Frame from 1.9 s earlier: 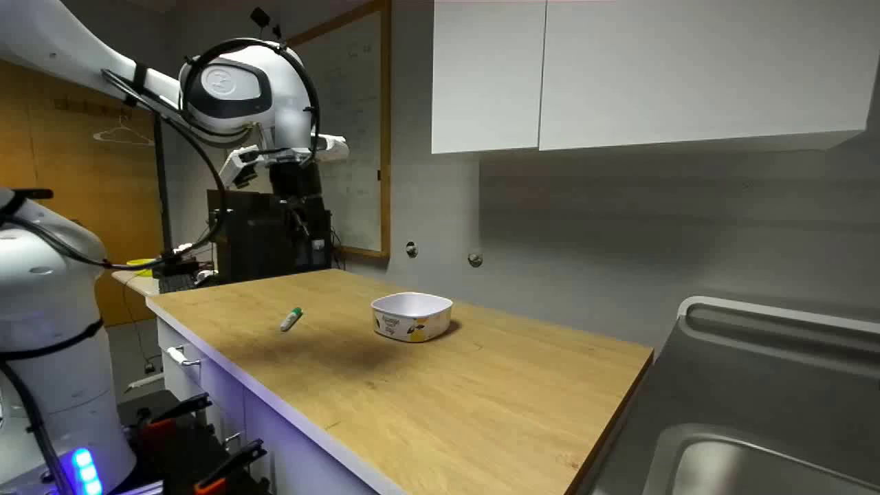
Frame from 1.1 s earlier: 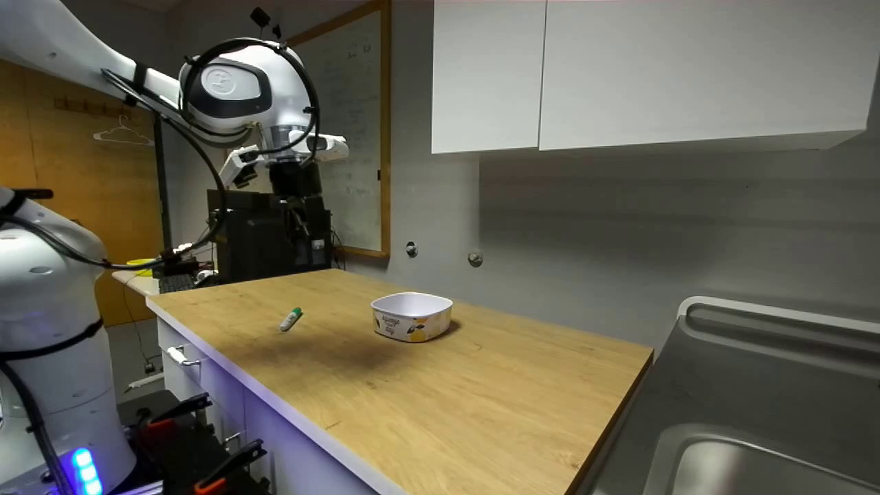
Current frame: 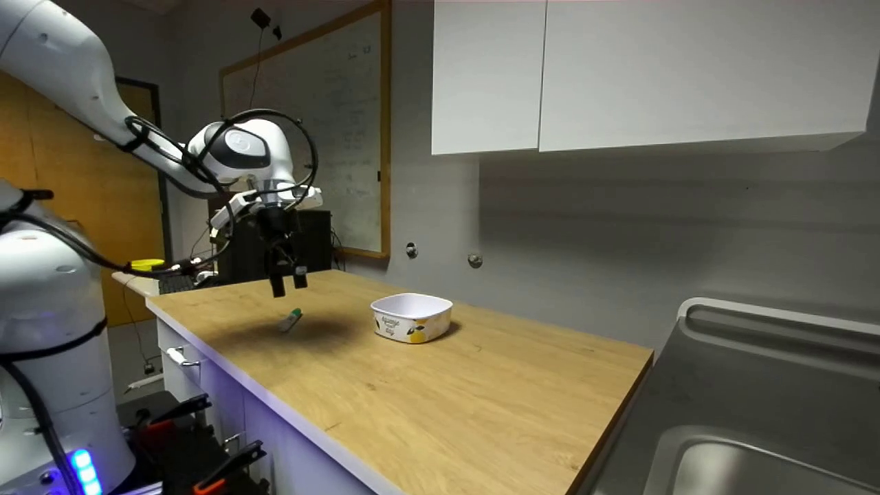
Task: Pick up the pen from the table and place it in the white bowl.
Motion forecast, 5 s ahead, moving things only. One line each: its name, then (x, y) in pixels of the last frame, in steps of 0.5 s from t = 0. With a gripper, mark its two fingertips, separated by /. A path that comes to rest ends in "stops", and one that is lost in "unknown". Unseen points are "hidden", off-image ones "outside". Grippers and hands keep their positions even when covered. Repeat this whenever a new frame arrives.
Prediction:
white marker with green cap: (290, 319) (290, 319) (290, 319) (290, 319) (290, 319) (296, 318) (303, 318) (312, 317) (314, 315) (311, 309) (313, 306)
gripper: (302, 285)/(281, 294) (280, 298)/(255, 311) (285, 302)/(257, 312) (286, 300)/(250, 307) (282, 295)/(244, 301) (306, 301)/(269, 306) (323, 322)/(289, 325) (319, 326)/(306, 327) (313, 327)/(311, 327) (311, 312)/(308, 312) (308, 295)/(304, 295)

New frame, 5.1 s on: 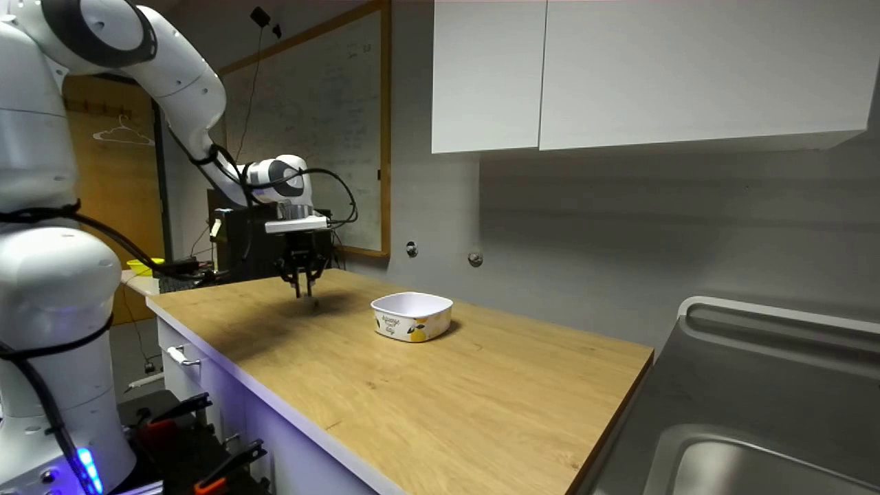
white marker with green cap: (314, 305) (310, 310) (309, 311) (309, 311) (309, 311) (312, 309) (319, 304) (328, 301) (333, 289) (345, 275) (359, 262)
gripper: (310, 294)/(301, 296) (313, 297)/(283, 302) (309, 294)/(275, 298) (321, 292)/(289, 296) (331, 306)/(299, 310) (327, 308)/(312, 310) (322, 309)/(319, 309) (330, 305)/(327, 305) (339, 289)/(335, 290) (348, 285)/(344, 286) (367, 267)/(363, 269)

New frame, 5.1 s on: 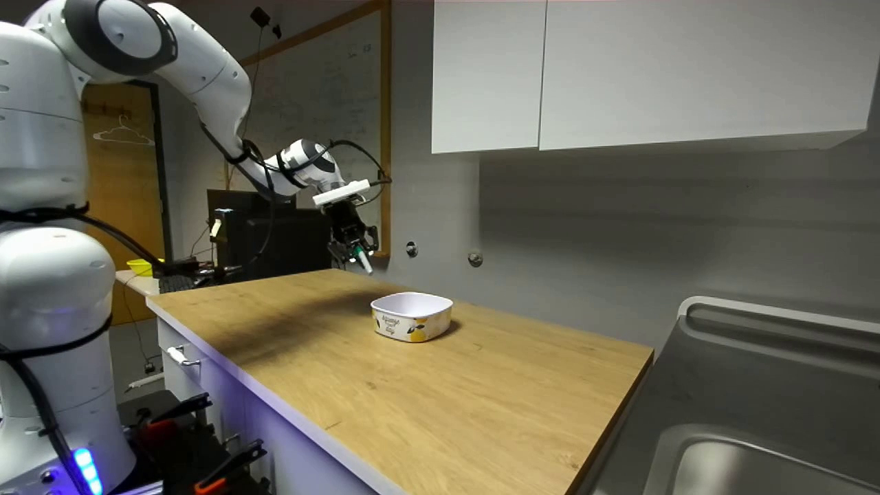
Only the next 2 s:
white marker with green cap: (363, 258) (378, 261) (393, 279) (390, 293) hidden
gripper: (370, 265)/(366, 266) (383, 265)/(379, 267) (396, 277)/(392, 279) (393, 292)/(389, 292) (396, 295)/(377, 299)

